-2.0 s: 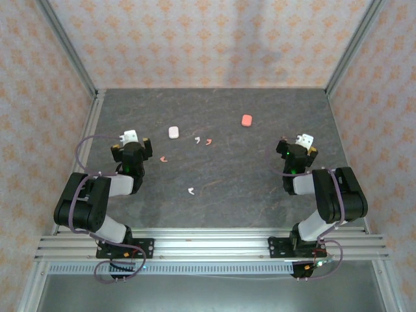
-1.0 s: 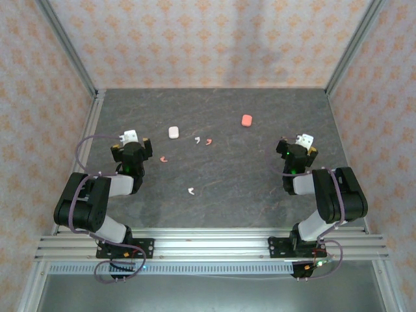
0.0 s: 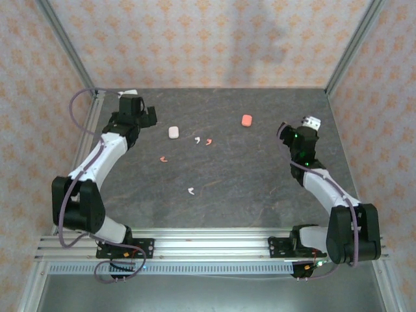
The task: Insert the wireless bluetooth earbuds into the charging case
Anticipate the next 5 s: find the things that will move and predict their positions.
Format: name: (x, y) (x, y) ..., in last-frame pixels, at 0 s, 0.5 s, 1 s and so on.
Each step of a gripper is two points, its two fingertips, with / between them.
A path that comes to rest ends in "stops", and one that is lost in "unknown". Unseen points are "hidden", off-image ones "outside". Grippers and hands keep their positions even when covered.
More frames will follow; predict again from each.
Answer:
white charging case: (174, 133) (174, 133) (174, 133) hidden hidden (201, 142) (205, 140) (206, 139) (205, 140) stops
robot's left gripper: (124, 116)/(148, 112) (158, 126)/(177, 124) (163, 134)/(179, 132) (167, 135)/(178, 134) (171, 140)/(180, 139) (196, 146)/(203, 147) (202, 141)/(209, 144) (202, 140)/(209, 142) (199, 141)/(210, 145) (189, 134)/(201, 140) (193, 139)/(199, 143)
robot's right gripper: (287, 125)/(306, 133) (243, 128)/(261, 131) (233, 135)/(249, 139) (229, 134)/(245, 139) (226, 132)/(238, 139) (210, 131)/(220, 139) (209, 127)/(218, 135) (207, 131)/(213, 137) (206, 134)/(208, 135) (203, 128)/(205, 128) (199, 138)/(200, 138)

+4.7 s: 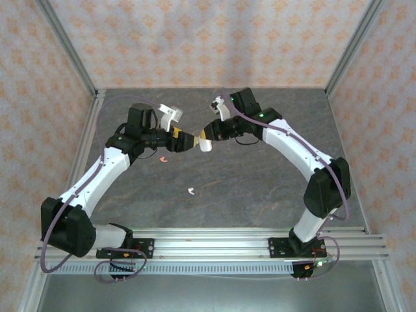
white charging case: (205, 143) (203, 142) (201, 141) (199, 137) (197, 124) (194, 117) (194, 117) (194, 117) (194, 118) (198, 122) (204, 126)
robot's left gripper: (188, 134)/(197, 139) (194, 140)/(199, 143) (196, 142)/(198, 143) (196, 138)/(198, 138) (194, 124)/(195, 123) (192, 120)/(193, 119) (191, 116)/(192, 115) (191, 117)/(192, 116) (189, 122)/(196, 117) (184, 120)/(193, 117) (176, 124)/(186, 128)
robot's right gripper: (203, 136)/(204, 136) (197, 137)/(198, 137) (195, 134)/(197, 134) (203, 122)/(209, 125) (204, 113)/(207, 118) (201, 112)/(202, 116) (199, 113)/(201, 117) (199, 114)/(199, 115) (198, 116)/(199, 117) (209, 116)/(209, 116) (212, 120)/(213, 120)

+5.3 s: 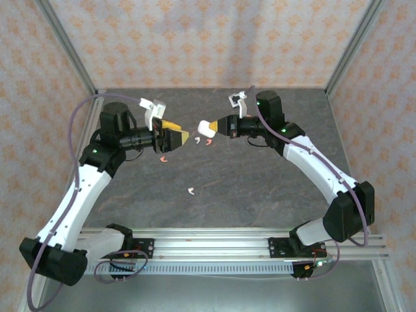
white charging case: (207, 129) (205, 131) (203, 131) (204, 132) (201, 135) (193, 138) (179, 146) (166, 155) (158, 156) (152, 156) (153, 157)
robot's left gripper: (181, 128)/(188, 134) (193, 132)/(198, 136) (201, 133)/(204, 135) (201, 134)/(202, 135) (197, 139)/(198, 141) (190, 142)/(192, 144) (171, 158)/(174, 160) (164, 161)/(167, 163) (153, 162)/(156, 163) stops
robot's right gripper: (213, 126)/(213, 126) (211, 129)/(212, 129) (209, 128)/(209, 128) (210, 129)/(211, 128) (209, 125)/(212, 125) (221, 125)/(225, 126) (215, 160)/(221, 160) (200, 179)/(210, 179) (190, 184)/(200, 182) (189, 189)/(198, 186) (190, 189)/(198, 186)

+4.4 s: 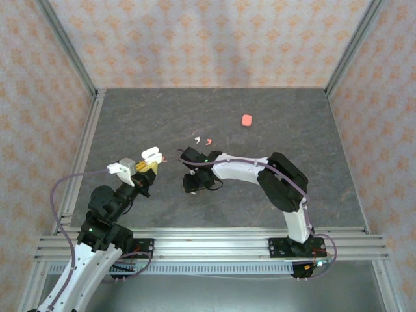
white charging case: (152, 156) (153, 157) (154, 157) (166, 155) (185, 150) (195, 149) (211, 153) (217, 152) (215, 152) stops
white earbud one: (191, 191) (194, 191) (200, 187) (219, 172) (239, 162) stops
robot's left gripper: (151, 162)/(154, 163) (152, 163)/(155, 164) (153, 163)/(156, 164) (162, 158)/(165, 159) (183, 154)/(185, 156) (193, 153)/(195, 156) (208, 156)/(210, 158) (212, 155)/(214, 157) (211, 155)/(213, 158) (211, 157)/(212, 159) (209, 159)/(211, 162)
robot's right gripper: (189, 189)/(198, 186) (189, 190)/(197, 186) (195, 187)/(200, 185) (217, 165)/(222, 165) (237, 158)/(243, 161) (235, 150)/(245, 155) (241, 156)/(252, 157) (237, 158)/(249, 157) (235, 160)/(245, 159) (236, 160)/(243, 160) (236, 160)/(242, 160)

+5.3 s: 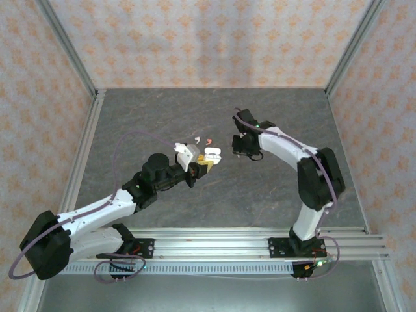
white charging case: (213, 155) (211, 150) (208, 140) (210, 135) stops
robot's left gripper: (209, 159)/(211, 161) (207, 153)/(209, 156) (205, 145)/(207, 147) (207, 140)/(209, 142) stops
robot's right gripper: (238, 151)/(243, 151) (233, 126)/(238, 127) (227, 121)/(231, 122) (220, 118)/(224, 119) (211, 123)/(214, 124) (208, 125)/(212, 126) (205, 126)/(208, 127) (204, 128)/(208, 129) stops

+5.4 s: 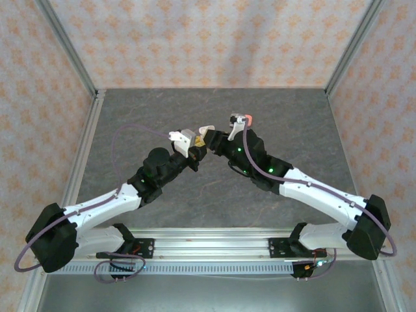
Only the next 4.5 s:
white charging case: (207, 134) (195, 140) (182, 146) (175, 150) (175, 152) (176, 154) (176, 155) (177, 156) (182, 157) (185, 156)
white earbud one: hidden hidden hidden (172, 153) (172, 155) (173, 156) (173, 157) (174, 158) (179, 157) (182, 157)
white earbud two: hidden hidden hidden (198, 140) (197, 140) (197, 141) (197, 141) (203, 149) (216, 166) hidden
robot's left gripper: (204, 138)/(207, 140) (193, 131)/(196, 133) (171, 144)/(174, 147) (172, 157)/(175, 159) (174, 159)/(176, 161) (174, 159)/(176, 161) (173, 159)/(176, 161) (173, 161)/(176, 163) (179, 160)/(181, 163) (182, 160)/(184, 162)
robot's right gripper: (206, 131)/(213, 132) (212, 120)/(223, 120) (213, 119)/(223, 121) (198, 133)/(206, 134) (196, 134)/(204, 135) (193, 139)/(201, 139) (195, 140)/(200, 140) (203, 148)/(206, 147) (216, 164)/(219, 164) (217, 170)/(223, 169)

